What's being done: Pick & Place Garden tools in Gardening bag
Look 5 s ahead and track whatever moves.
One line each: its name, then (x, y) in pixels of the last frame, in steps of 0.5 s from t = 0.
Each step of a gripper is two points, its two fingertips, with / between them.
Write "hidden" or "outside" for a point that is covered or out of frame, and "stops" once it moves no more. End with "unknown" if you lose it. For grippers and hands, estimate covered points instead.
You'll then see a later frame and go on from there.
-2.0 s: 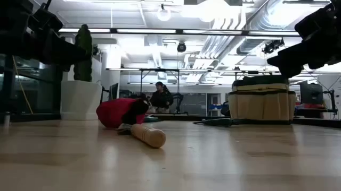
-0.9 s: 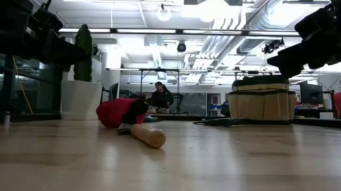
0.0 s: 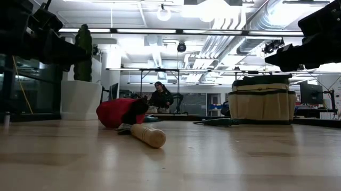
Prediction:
red and black gardening glove: (122, 113) (122, 113) (122, 113) (122, 113) (122, 113) (122, 113) (122, 113) (123, 113) (126, 112) (132, 109) (139, 105)
robot's left gripper: (90, 59)/(86, 55) (90, 59)/(86, 55) (91, 59)/(87, 55) (90, 59)/(86, 55) (91, 58)/(79, 53) (99, 76)/(90, 76) (99, 101)/(89, 101) (106, 112)/(98, 113) (109, 110)/(103, 110) (108, 109)/(106, 109) (112, 104)/(112, 104)
robot's right gripper: (276, 58)/(266, 61) (276, 58)/(266, 61) (274, 58)/(265, 60) (272, 57)/(264, 61) (269, 39)/(263, 49) (269, 35)/(263, 46) (269, 35)/(263, 46) (269, 36)/(263, 47) (269, 36)/(263, 47) (269, 36)/(263, 47) (269, 32)/(262, 43)

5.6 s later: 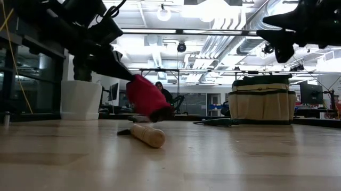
red and black gardening glove: (149, 99) (154, 88) (158, 77) (159, 67) (159, 62) (159, 62) (159, 60) (158, 59) (157, 59) (156, 59) (164, 64)
robot's left gripper: (135, 79)/(135, 79) (141, 71)/(141, 71) (148, 54)/(148, 54) (153, 43)/(153, 43) (154, 42)/(154, 42) (154, 42)/(154, 42) (154, 41)/(154, 41) (153, 41)/(153, 41) (155, 38)/(155, 38) (154, 39)/(154, 39) (154, 41)/(154, 41)
robot's right gripper: (262, 22)/(256, 32) outside/(229, 8) (207, 5)/(205, 18) (194, 25)/(196, 42) (185, 31)/(189, 42) (179, 39)/(182, 47) (174, 41)/(175, 49) (167, 41)/(167, 53) (162, 43)/(161, 56) (162, 47)/(161, 53) (162, 50)/(162, 51)

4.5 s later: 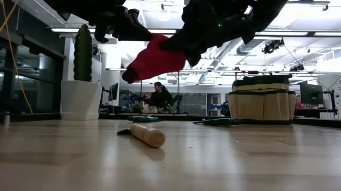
red and black gardening glove: (156, 59) (164, 64) (171, 68) (194, 58) (221, 45) (243, 51) (255, 59) (261, 68) (261, 68) hidden hidden
robot's left gripper: (154, 39)/(154, 39) (154, 41)/(154, 41) (146, 45)/(144, 48) (133, 43)/(131, 44) (129, 49)/(127, 50) (127, 54)/(125, 55) (127, 56)/(124, 56) (127, 56)/(124, 56) (126, 56)/(124, 57) (126, 57)/(123, 58) (117, 54)/(114, 54)
robot's right gripper: (162, 47)/(161, 53) (162, 50)/(162, 51) (172, 60)/(172, 61) (201, 39)/(202, 40) (222, 36)/(223, 37) (241, 42)/(242, 42) (259, 57)/(260, 57) (258, 67)/(260, 66) (256, 67)/(262, 65) (255, 65)/(266, 62) (254, 53)/(265, 52)

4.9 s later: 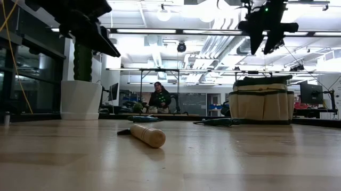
robot's left gripper: (119, 56)/(116, 56) (112, 55)/(111, 55) (123, 63)/(124, 64) (137, 77)/(140, 77) (145, 87)/(149, 87) (149, 97)/(155, 97) (146, 109)/(152, 109) (146, 110)/(152, 110) (146, 113)/(152, 113) (147, 114)/(153, 114) (148, 115)/(150, 115)
robot's right gripper: (254, 54)/(266, 54) (249, 48)/(260, 49) (244, 46)/(254, 48) (242, 45)/(253, 47) (242, 45)/(252, 47) (242, 45)/(252, 47) (242, 45)/(252, 47) (241, 45)/(251, 46) stops

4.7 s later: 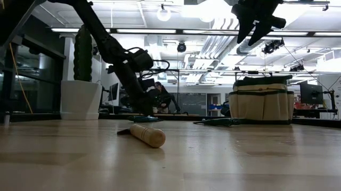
green pruning shears with strap: (144, 119) (145, 119) (146, 118) (151, 115) (157, 105) (158, 92) (158, 78) (161, 71) (162, 67) (162, 68) (165, 69)
robot's left gripper: (148, 115)/(151, 115) (149, 115)/(150, 115) (150, 114)/(150, 114) (152, 91)/(152, 91) (158, 64)/(158, 64) (159, 44)/(159, 44) (163, 30)/(163, 30) (165, 20)/(165, 20) (167, 17)/(167, 17) stops
robot's right gripper: (240, 44)/(250, 46) (240, 44)/(250, 46) (239, 44)/(249, 46) (239, 44)/(249, 46) (221, 30)/(229, 35) (190, 24)/(197, 30) (162, 27)/(171, 34) (158, 23)/(167, 29) (159, 18)/(167, 24) (162, 22)/(165, 23) (164, 25)/(164, 25)

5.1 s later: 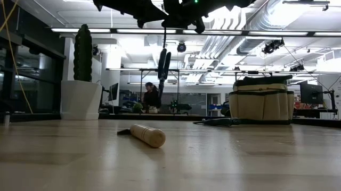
green pruning shears with strap: (164, 70) (165, 70) (171, 68) (178, 66) (194, 60) (215, 52) (237, 44) (255, 41) (269, 43) (279, 46) (288, 46)
robot's left gripper: (167, 17)/(167, 17) (167, 17)/(167, 17) (166, 19)/(167, 17) (157, 18)/(158, 14) (151, 27)/(152, 24) (150, 30)/(150, 27) (149, 30)/(150, 27) (149, 31)/(150, 28) (149, 31)/(149, 28) (148, 32)/(149, 29) (147, 34)/(147, 31)
robot's right gripper: (164, 25)/(164, 25) (164, 25)/(164, 25) (164, 26)/(164, 26) (172, 23)/(172, 23) (189, 17)/(189, 17) (209, 9)/(209, 10) (230, 4)/(230, 4) (251, 1)/(251, 1) (262, 3)/(263, 3) (276, 6)/(276, 6) (280, 9)/(280, 9)

